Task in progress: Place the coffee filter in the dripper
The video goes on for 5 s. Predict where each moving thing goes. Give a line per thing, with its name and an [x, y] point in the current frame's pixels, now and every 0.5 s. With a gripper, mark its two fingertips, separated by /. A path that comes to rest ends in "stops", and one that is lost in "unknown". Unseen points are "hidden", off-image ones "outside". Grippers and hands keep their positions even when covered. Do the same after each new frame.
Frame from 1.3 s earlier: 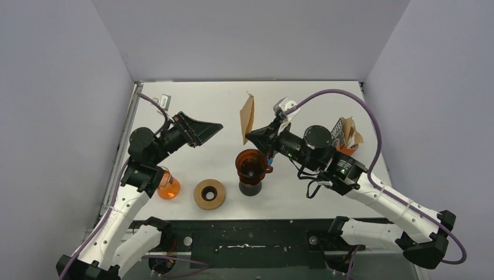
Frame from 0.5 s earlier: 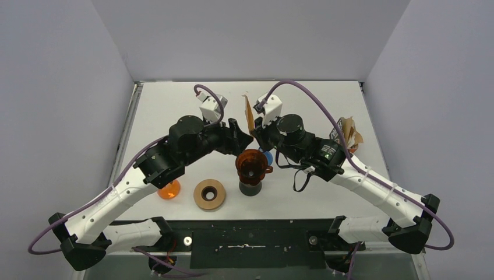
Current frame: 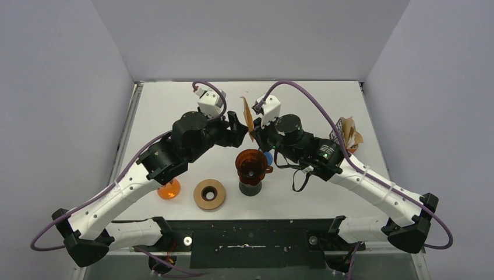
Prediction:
brown paper coffee filter: [249, 118] [247, 121] [246, 124] [245, 127] [245, 126] [244, 128] [246, 132] [246, 135] [246, 144] [247, 150] [248, 157]
robot's left gripper: [230, 123]/[247, 127] [233, 121]/[249, 125] [235, 119]/[247, 121] [241, 120]/[243, 121] [242, 121]/[244, 122] [242, 123]/[244, 123] [240, 129]/[242, 129] [238, 134]/[240, 134] [238, 143]/[240, 144] [238, 152]/[240, 153] [237, 159]/[239, 160]
robot's right gripper: [251, 132]/[253, 131] [251, 133]/[252, 132] [250, 135]/[251, 134] [251, 139]/[252, 138] [252, 134]/[255, 132] [248, 130]/[254, 127] [253, 124]/[255, 123] [256, 129]/[257, 128] [256, 139]/[257, 138] [258, 147]/[260, 146] [261, 156]/[262, 155]

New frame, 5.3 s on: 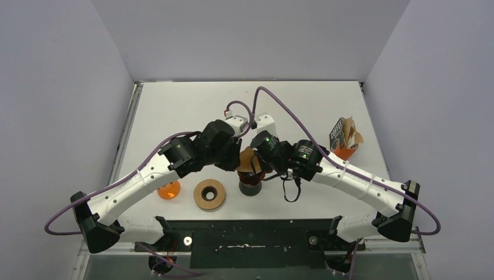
robot's left gripper: [237, 162]/[240, 163] [237, 160]/[244, 163] [237, 159]/[245, 163] [237, 160]/[245, 164] [236, 159]/[245, 163] [227, 152]/[237, 156] [216, 148]/[227, 152] stops
robot's right gripper: [261, 158]/[264, 157] [257, 158]/[265, 154] [257, 146]/[264, 143] [254, 151]/[256, 151] [254, 159]/[255, 158] [251, 160]/[252, 159] [249, 162]/[254, 160] [246, 165]/[253, 162] [247, 169]/[253, 165] stops

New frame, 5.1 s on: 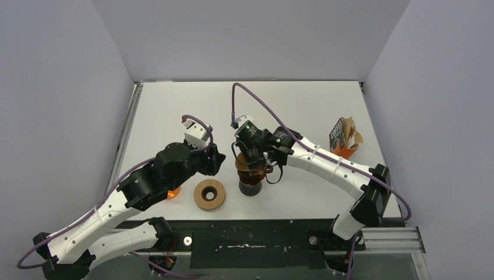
brown paper coffee filter: [252, 162] [252, 162] [252, 161] [252, 160] [252, 159] [255, 159] [266, 152] [279, 143] [288, 133] [293, 123] [295, 118]
amber dripper with dark base: [252, 171] [252, 171] [252, 171] [252, 171] [252, 171] [255, 170] [264, 165] [276, 157] [285, 147] [289, 138] [291, 133]
robot's left gripper: [214, 150]/[225, 155] [214, 150]/[225, 155] [220, 160]/[223, 161] [227, 172]/[229, 172] [239, 181]/[240, 182] [245, 187]/[246, 187] [258, 183]/[259, 183] [273, 173]/[274, 173] [283, 165]/[284, 164] [289, 153]/[290, 153] [290, 149]/[291, 148]
robot's right gripper: [249, 164]/[250, 163] [251, 158]/[252, 157] [261, 141]/[263, 141] [282, 137]/[284, 137] [291, 141]/[293, 141] [298, 144]/[300, 143] [302, 144]/[305, 143] [306, 146]/[309, 145] [310, 148]/[313, 147] [315, 150]/[319, 149] [316, 151]/[320, 150]

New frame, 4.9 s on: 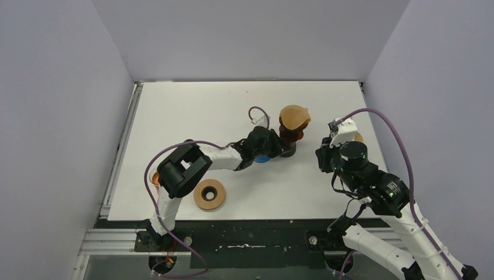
orange glass carafe: [168, 185] [168, 185] [168, 185] [168, 185] [168, 185] [168, 185] [168, 185] [168, 185] [168, 185] [168, 182] [174, 169]
robot's left gripper: [290, 148]/[291, 148] [286, 152]/[287, 151] [274, 150]/[278, 150] [232, 141]/[243, 141] [189, 144]/[205, 143] [167, 157]/[184, 152] [159, 171]/[173, 163] [162, 172]/[169, 168] [167, 170]/[169, 169] [167, 169]/[169, 168] [170, 156]/[171, 156]
robot's right gripper: [316, 151]/[320, 150] [318, 148]/[322, 147] [311, 142]/[317, 141] [299, 137]/[310, 135] [282, 139]/[303, 134] [269, 141]/[291, 136] [264, 141]/[285, 136] [262, 143]/[280, 137] [262, 143]/[280, 137] [262, 143]/[280, 137] [267, 141]/[286, 135]

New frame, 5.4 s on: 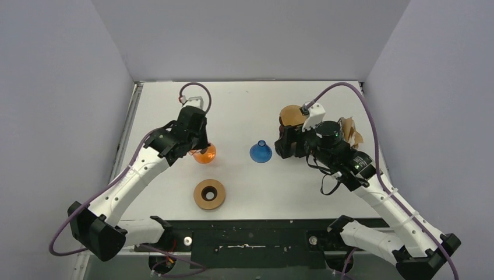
orange glass carafe: [204, 151] [232, 159] [246, 171] [248, 173] [250, 175] stops
robot's left gripper: [204, 140]/[206, 140] [237, 150]/[239, 150] [254, 164]/[255, 165] [258, 170]/[260, 171] [258, 170]/[261, 171] [256, 161]/[266, 167] [225, 138]/[240, 141] [192, 160]/[208, 159] [187, 182]/[203, 179] [190, 192]/[205, 188] [192, 196]/[206, 193]
robot's right gripper: [276, 143]/[296, 137] [292, 146]/[314, 141] [299, 149]/[322, 145] [300, 150]/[322, 145] [299, 150]/[322, 146] [298, 150]/[322, 146] [297, 149]/[321, 145] [294, 148]/[318, 143] stops

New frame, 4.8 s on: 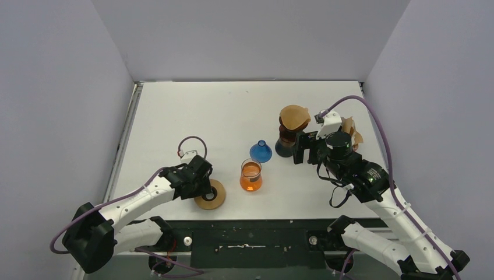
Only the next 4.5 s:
wooden ring: [209, 194] [209, 194] [210, 194] [213, 186] [219, 170] [227, 155] [230, 150] [230, 145] stops
robot's left gripper: [192, 194]/[207, 190] [193, 197]/[205, 194] [194, 197]/[204, 195] [197, 188]/[206, 186] [196, 165]/[205, 164] [209, 151]/[218, 151] [235, 152]/[236, 152] [236, 149]/[238, 149] [226, 142]/[235, 143] [222, 133]/[233, 133]
robot's right gripper: [292, 147]/[316, 142] [292, 148]/[316, 143] [292, 148]/[316, 143] [293, 148]/[316, 143] [293, 148]/[316, 143] [294, 148]/[318, 143] [295, 154]/[319, 151] [292, 156]/[316, 152] stops

